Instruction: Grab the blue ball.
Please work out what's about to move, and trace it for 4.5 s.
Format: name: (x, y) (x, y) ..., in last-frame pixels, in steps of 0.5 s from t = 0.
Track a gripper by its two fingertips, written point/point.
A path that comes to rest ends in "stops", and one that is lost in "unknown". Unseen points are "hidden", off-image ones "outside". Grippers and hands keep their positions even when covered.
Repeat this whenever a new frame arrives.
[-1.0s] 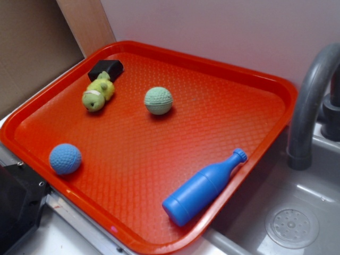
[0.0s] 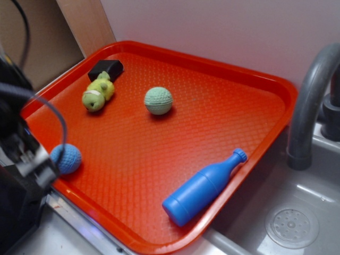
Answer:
blue dimpled ball: (65, 159) (65, 159) (69, 160) (70, 156) (64, 160) (60, 159) (59, 158) (60, 160) (54, 152) (39, 139)
robot's right gripper: (28, 133)/(49, 164) (61, 137)/(79, 160) (79, 158)/(95, 179) (71, 136)/(84, 148) (58, 26)/(66, 28) (42, 30)/(53, 36) (51, 119)/(68, 140) (76, 150)/(93, 173) (58, 143)/(75, 166) (47, 139)/(61, 155)

